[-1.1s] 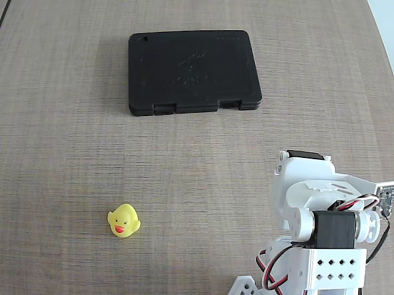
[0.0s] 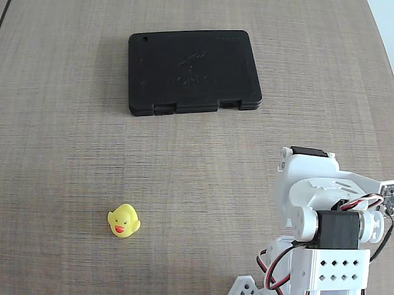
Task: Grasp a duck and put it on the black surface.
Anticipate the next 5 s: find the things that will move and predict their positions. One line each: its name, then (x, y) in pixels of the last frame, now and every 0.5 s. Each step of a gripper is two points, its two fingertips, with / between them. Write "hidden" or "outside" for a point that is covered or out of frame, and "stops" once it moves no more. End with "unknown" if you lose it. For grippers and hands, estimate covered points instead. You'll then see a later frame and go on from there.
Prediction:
yellow rubber duck: (124, 221) (124, 221) (124, 221) (124, 221) (124, 221) (125, 222) (135, 223) (144, 180) (170, 127) (196, 74) (196, 59)
gripper: (290, 165)/(290, 165) (231, 119)/(230, 117) (164, 171)/(138, 150) (143, 218)/(114, 206) (141, 229)/(112, 219) (140, 232)/(114, 223) (136, 229)/(133, 228) (141, 189)/(137, 188) (238, 50)/(236, 47) (212, 70)/(210, 67) (196, 66)/(194, 63)

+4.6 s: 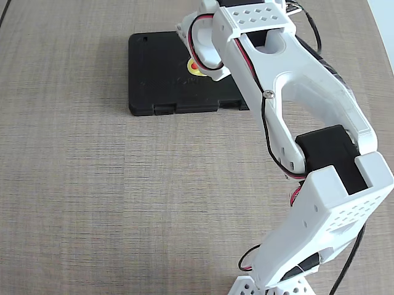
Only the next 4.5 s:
yellow rubber duck: (201, 63) (195, 58) (189, 54) (188, 60) stops
gripper: (204, 69)/(202, 66) (195, 67)/(194, 64) (193, 57)/(190, 53) (216, 30)/(211, 18) (333, 46)/(333, 45) (312, 125)/(312, 125) (299, 148)/(300, 148) (299, 149)/(299, 149) (297, 157)/(297, 157) (297, 157)/(297, 157)

